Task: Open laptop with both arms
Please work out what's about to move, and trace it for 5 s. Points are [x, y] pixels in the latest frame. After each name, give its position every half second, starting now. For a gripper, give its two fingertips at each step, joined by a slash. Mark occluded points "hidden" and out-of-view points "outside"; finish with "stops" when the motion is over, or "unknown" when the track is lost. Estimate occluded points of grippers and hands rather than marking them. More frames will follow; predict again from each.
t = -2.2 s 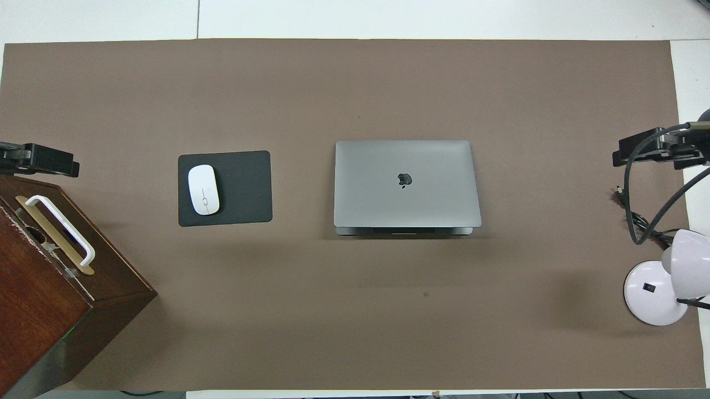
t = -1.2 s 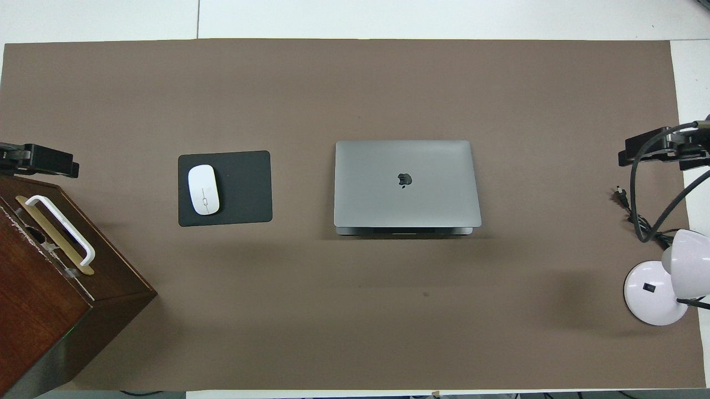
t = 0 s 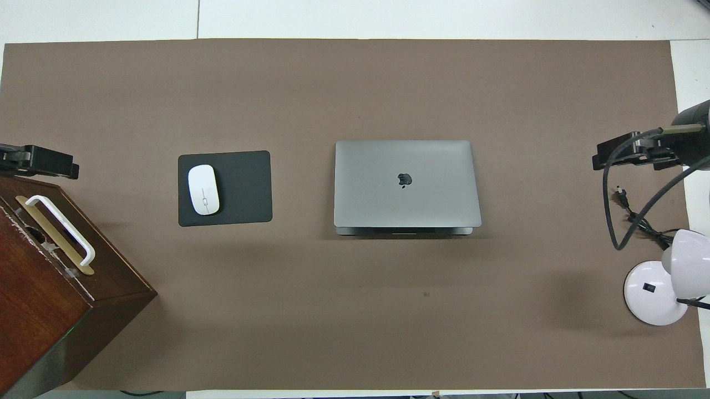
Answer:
robot's left gripper: [71, 170]/[10, 169] [61, 172]/[47, 172] [61, 150]/[60, 150] [90, 136]/[89, 136] [177, 162]/[177, 162] [234, 200]/[234, 199] [282, 220]/[281, 220] [315, 230]/[315, 230] [328, 233]/[328, 233] [333, 226]/[333, 226] [337, 218]/[337, 218]
robot's right gripper: [649, 163]/[592, 164] [614, 168]/[557, 176] [568, 189]/[516, 201] [526, 214]/[478, 236] [500, 223]/[460, 254] [484, 228]/[450, 260] [476, 232]/[447, 264] [467, 236]/[440, 269] [458, 232]/[433, 265] [452, 227]/[429, 260] [452, 227]/[427, 260]

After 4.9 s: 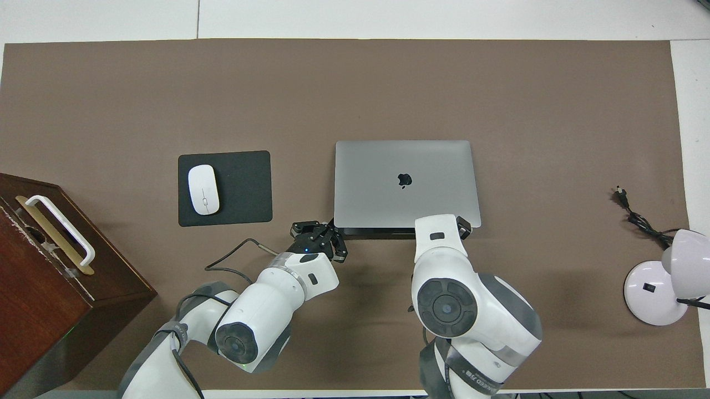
robot's right gripper: [452, 228]/[427, 260] [452, 221]/[428, 254] [453, 216]/[428, 249] [451, 211]/[426, 243] [452, 202]/[426, 234] [453, 195]/[428, 228] [448, 191]/[424, 224] [446, 175]/[422, 210] [454, 155]/[431, 192] [473, 131]/[446, 170] [486, 112]/[456, 152]

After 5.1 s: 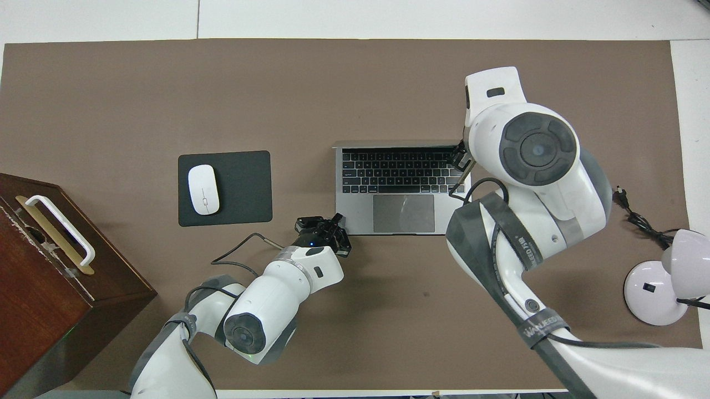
silver laptop: [406, 187] [407, 179] [408, 173] stops
robot's left gripper: [340, 214]/[340, 214] [340, 214]/[340, 214] [340, 214]/[340, 214] [340, 214]/[340, 214] [340, 214]/[340, 214] [340, 214]/[340, 214] [341, 214]/[340, 214] [350, 203]/[350, 203] [345, 186]/[344, 186] [333, 170]/[333, 170] [316, 154]/[316, 154]
robot's right gripper: [490, 107]/[460, 147] [502, 85]/[471, 125] [503, 73]/[471, 112] [503, 69]/[470, 108] [501, 85]/[470, 123] [514, 104]/[479, 142] [555, 126]/[514, 158] [595, 150]/[545, 172] [629, 173]/[572, 188] [644, 176]/[587, 188] [650, 177]/[593, 187]

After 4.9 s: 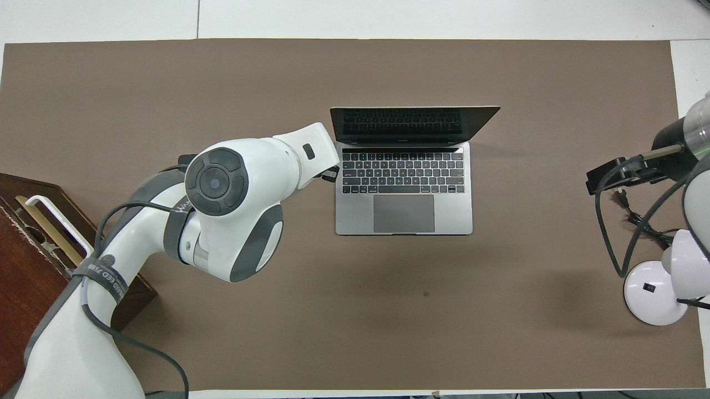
robot's left gripper: [319, 156]/[318, 156] [275, 152]/[274, 152] [207, 164]/[182, 155] [163, 174]/[111, 159] [123, 172]/[67, 160] [71, 177]/[9, 169] [53, 192]/outside [18, 185]/outside [61, 165]/outside [64, 165]/[1, 168] [73, 167]/[12, 170]
robot's right gripper: [650, 177]/[593, 187] [652, 176]/[594, 186] [667, 176]/[608, 184] [684, 176]/[624, 182] [694, 177]/[633, 182] [676, 176]/[617, 183] stops

